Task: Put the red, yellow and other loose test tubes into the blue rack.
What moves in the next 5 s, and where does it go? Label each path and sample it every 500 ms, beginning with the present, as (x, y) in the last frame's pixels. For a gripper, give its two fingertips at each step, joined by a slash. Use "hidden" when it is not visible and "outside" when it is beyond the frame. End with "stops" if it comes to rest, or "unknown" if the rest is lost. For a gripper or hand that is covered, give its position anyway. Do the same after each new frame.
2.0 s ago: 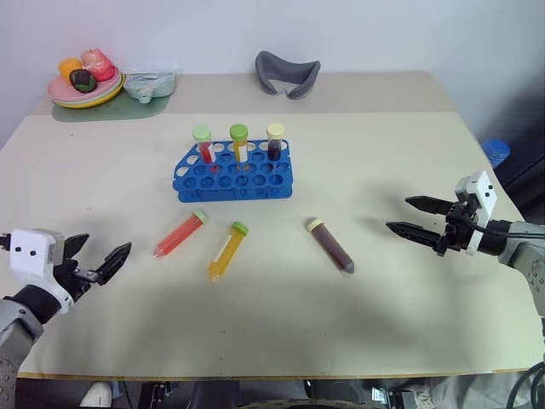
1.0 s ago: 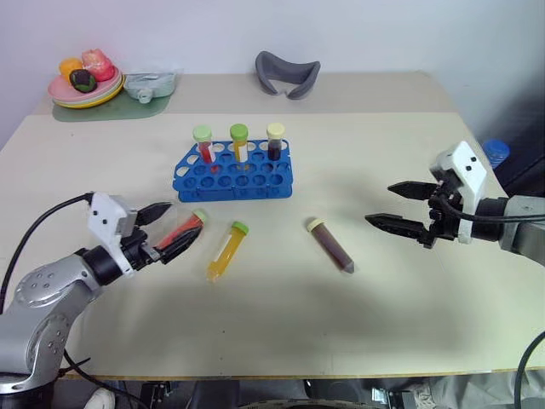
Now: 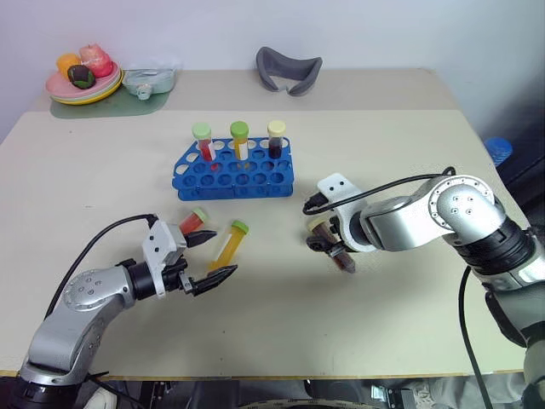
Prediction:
dark purple test tube with cream cap: (331, 246) (331, 246) (330, 244) (328, 241) (293, 199) (256, 139) (261, 150) (268, 153) (267, 153) (272, 160) hidden
left gripper: (217, 233)/(238, 266) (216, 235)/(238, 269) (216, 233)/(238, 267) (215, 230)/(238, 264) (204, 222)/(230, 251) (184, 208)/(215, 228) (183, 207)/(215, 226) stops
right gripper: (333, 227)/(307, 243) (333, 229)/(310, 244) (330, 229)/(311, 240) (327, 224)/(308, 233) (295, 181)/(276, 190) (262, 119)/(241, 127) (268, 132)/(247, 138) (278, 134)/(255, 139) (273, 135)/(252, 141) (284, 135)/(241, 151) (284, 133)/(244, 152)

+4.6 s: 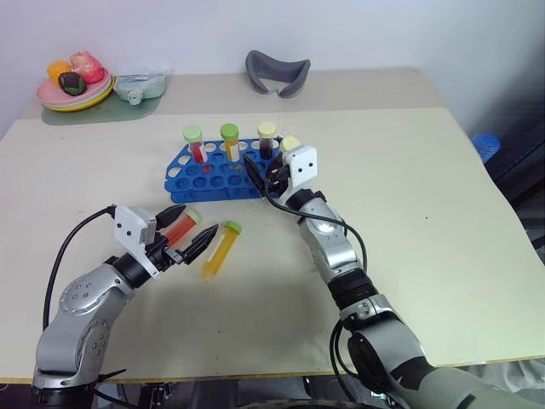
yellow test tube with green cap: (223, 251) (223, 251) (223, 251) (223, 251) (223, 251) (223, 251) (223, 251) (223, 250) (222, 247) (216, 241) (199, 226)
red test tube with pale green cap: (176, 233) (176, 233) (176, 233) (176, 233) (176, 233) (176, 233) (176, 233) (176, 233) hidden hidden (166, 219)
left gripper: (186, 204)/(219, 224) (186, 204)/(219, 224) (186, 204)/(219, 223) (187, 204)/(220, 223) (188, 204)/(221, 223) (179, 199)/(212, 219) (203, 199)/(232, 224) (206, 224)/(238, 245) (207, 232)/(232, 249) (205, 236)/(225, 251) (195, 224)/(218, 242)
right gripper: (286, 138)/(244, 154) (284, 132)/(244, 151) (282, 125)/(245, 148) (278, 120)/(244, 147) (266, 118)/(236, 152) (284, 95)/(250, 137) (308, 190)/(295, 233) (297, 216)/(290, 263) (292, 222)/(287, 271) (287, 226)/(284, 276) (288, 225)/(283, 274)

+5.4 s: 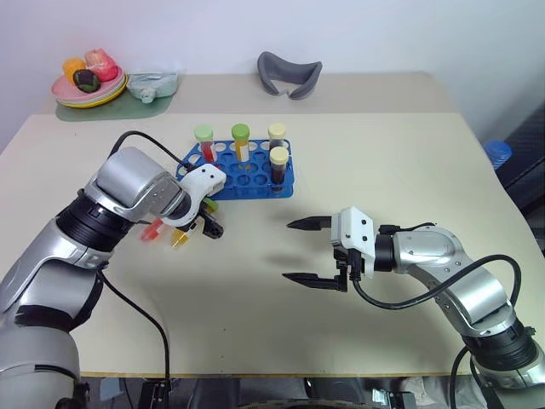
yellow test tube with green cap: (193, 222) (192, 223) (196, 219) (200, 215) (199, 193) (215, 179) (231, 165) (244, 153) (244, 155) (243, 157) (241, 166)
left gripper: (194, 215)/(221, 233) (194, 211)/(212, 224) (198, 207)/(214, 219) (203, 203)/(217, 214) (198, 180)/(212, 190) (211, 166)/(227, 174) (224, 152)/(242, 159) (234, 141)/(255, 147) (234, 143)/(255, 147) (233, 145)/(255, 148) (229, 142)/(261, 159)
right gripper: (286, 225)/(282, 274) (285, 226)/(280, 275) (288, 223)/(282, 272) (291, 221)/(284, 269) (300, 203)/(286, 246) (298, 203)/(282, 244) (296, 203)/(279, 241) (294, 203)/(276, 239) (295, 204)/(277, 240) (292, 207)/(274, 245) (291, 209)/(274, 246)

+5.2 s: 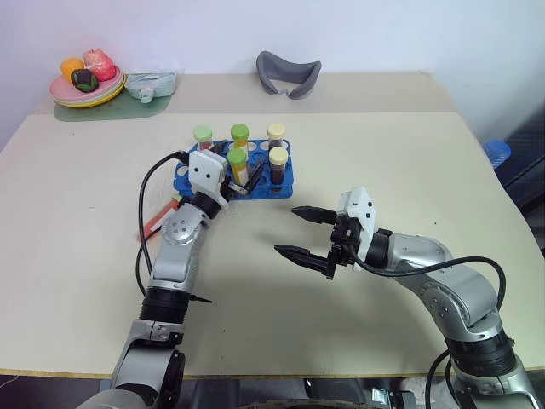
red test tube with pale green cap: (163, 216) (163, 216) (163, 216) (163, 217) (158, 214) (149, 210) (161, 189) (189, 155) (195, 155) (201, 160) (204, 167)
left gripper: (227, 141)/(263, 163) (188, 157)/(221, 177) (145, 184)/(171, 205) (150, 195)/(175, 214) (153, 202)/(173, 216) (146, 199)/(162, 209) (156, 177)/(173, 185) (179, 145)/(199, 150) (185, 147)/(205, 150) (189, 153)/(211, 156) (180, 144)/(207, 150)
right gripper: (291, 210)/(273, 247) (286, 209)/(270, 247) (280, 208)/(266, 248) (278, 212)/(262, 251) (278, 213)/(261, 252) (277, 213)/(260, 253) (277, 214)/(261, 253) (280, 215)/(263, 253) (282, 213)/(264, 250) stops

